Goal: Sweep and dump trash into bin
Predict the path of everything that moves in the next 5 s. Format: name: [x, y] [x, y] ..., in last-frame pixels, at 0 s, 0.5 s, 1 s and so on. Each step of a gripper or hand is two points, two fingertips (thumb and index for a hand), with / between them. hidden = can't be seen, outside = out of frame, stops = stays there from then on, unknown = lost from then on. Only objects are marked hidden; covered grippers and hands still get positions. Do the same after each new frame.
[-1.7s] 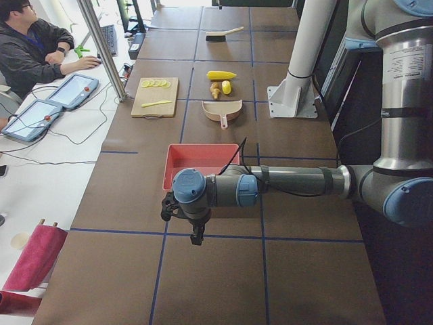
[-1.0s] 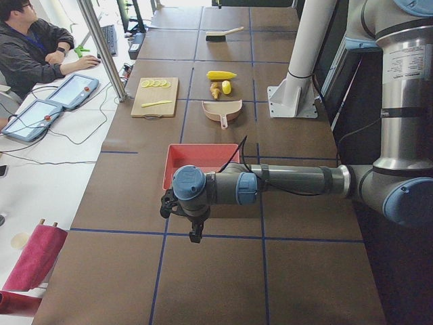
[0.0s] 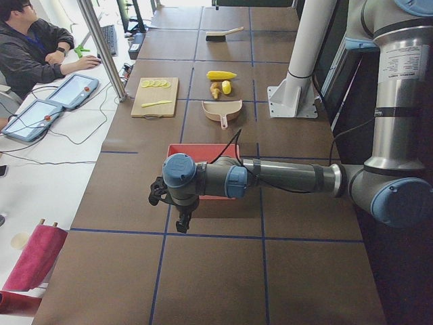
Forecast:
robot's left gripper: [187, 227]/[194, 203] [186, 226]/[194, 203] [186, 226]/[194, 202] [186, 225]/[194, 201] [186, 225]/[194, 201] [186, 225]/[194, 201] [182, 221]/[191, 198] [170, 205]/[184, 185] [167, 163]/[185, 152] [180, 137]/[198, 131] [195, 123]/[212, 119]
robot's right gripper: [218, 8]/[216, 3] [221, 17]/[220, 11] [228, 24]/[227, 19] [231, 32]/[230, 26] [233, 36]/[232, 31] [233, 36]/[233, 34] [233, 34]/[232, 33] [230, 33]/[229, 31] stops

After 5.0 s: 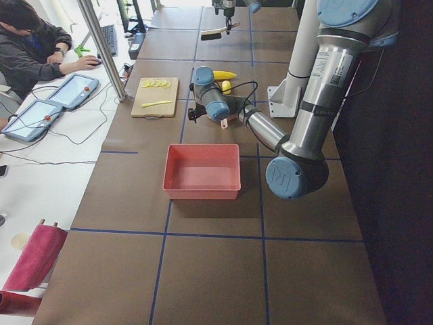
human hand on the right: [95, 58]/[101, 60] [74, 52]/[82, 53] [49, 48]/[55, 50] [26, 46]/[30, 49] outside outside outside outside outside outside outside
robot's left gripper: [196, 123]/[213, 119] [207, 116]/[223, 113] [214, 117]/[230, 115] [217, 119]/[233, 118] [221, 124]/[236, 122] [222, 125]/[236, 124] [223, 126]/[229, 125] [216, 123]/[221, 123] stops

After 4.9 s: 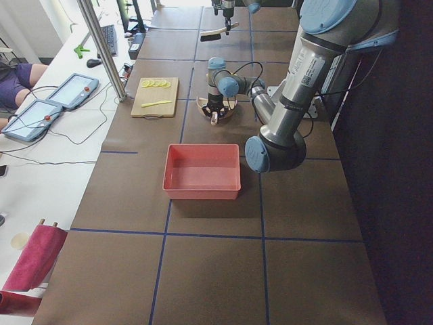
hand brush with black bristles: [215, 34] [215, 34] [215, 34] [216, 34] [217, 39] [219, 47] [222, 54] [223, 60] [224, 67] [224, 73] [225, 78]
yellow corn cob: [221, 75] [221, 75] [221, 75] [221, 75] [221, 75] [221, 75] [221, 75] [221, 77] [221, 80] [221, 83] [221, 87]
robot's right gripper: [228, 34]/[228, 32] [228, 34]/[228, 32] [228, 34]/[228, 32] [228, 34]/[228, 32] [229, 38]/[229, 37] [231, 44]/[231, 42] [235, 54]/[235, 53] [236, 63]/[236, 62] [237, 72]/[237, 70] [238, 77]/[238, 76] [239, 83]/[239, 82]

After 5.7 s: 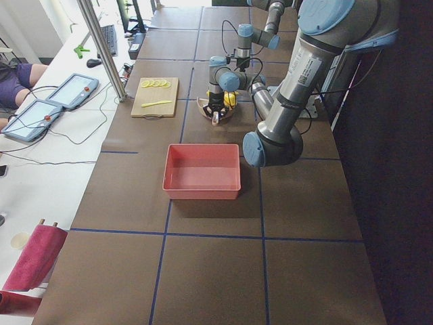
hand brush with black bristles: [225, 83] [225, 86] [226, 88] [226, 90] [227, 92] [227, 92] [227, 92] [227, 90] [226, 87] stops
robot's right gripper: [241, 88]/[241, 87] [241, 92]/[241, 91] [242, 94]/[242, 93] [242, 97]/[242, 96] [242, 99]/[242, 97] [242, 98]/[242, 97] [242, 98]/[242, 97] [242, 98]/[242, 97] [240, 95]/[241, 94] stops

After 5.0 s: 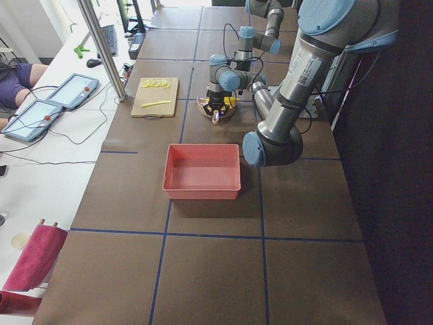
beige dustpan: [216, 108] [216, 107] [216, 107] [216, 107] [216, 105] [213, 101] [208, 100] [203, 109] [199, 123] [195, 138] [191, 153]
yellow corn cob: [221, 100] [221, 100] [221, 100] [221, 100] [221, 98] [217, 93] [212, 92] [207, 100] [203, 114] [199, 127] [195, 144]
tan ginger root: [215, 106] [215, 106] [215, 106] [215, 106] [215, 104] [212, 99] [207, 98] hidden hidden hidden hidden
small yellow oval toy food: [228, 106] [228, 105] [228, 105] [228, 105] [227, 103] [224, 98] [220, 97] [215, 107] [211, 121] [206, 136] [202, 152]
robot's left gripper: [214, 122]/[219, 122] [214, 122]/[219, 122] [214, 122]/[219, 122] [213, 121]/[219, 122] [213, 121]/[218, 121] [211, 116]/[216, 116] [207, 116]/[212, 116] [206, 118]/[212, 118] [193, 130]/[200, 130] [189, 154]/[196, 154] [183, 186]/[190, 186]
robot's right gripper: [240, 94]/[240, 93] [240, 93]/[241, 92] [241, 92]/[242, 91] [243, 92]/[243, 90] [243, 86]/[243, 84] [242, 84]/[242, 82] stops

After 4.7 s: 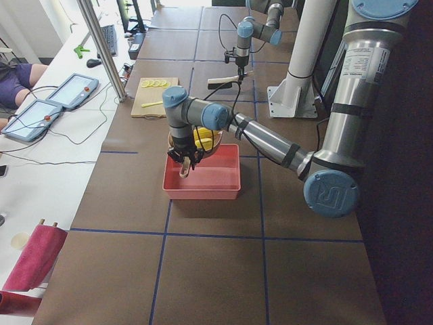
beige dustpan: [194, 145] [189, 161] [189, 169] [192, 171] [195, 172] [197, 172] [198, 170] [199, 168] [194, 146] [194, 126] [200, 111]
yellow corn cob: [197, 134] [193, 153] [192, 161] [193, 160] [193, 160] [193, 161] [192, 164] stops
small yellow oval toy food: [204, 144] [199, 160] [198, 164] [201, 162] [203, 159] [209, 158] [217, 159] [225, 160] stops
robot's left gripper: [186, 171]/[193, 171] [181, 189]/[188, 190] [173, 189]/[181, 190] [173, 185]/[181, 186] [175, 185]/[183, 187] [173, 185]/[181, 187] [173, 185]/[180, 187] [177, 181]/[185, 183] [183, 162]/[191, 164] [188, 147]/[195, 148] [202, 127]/[208, 127]

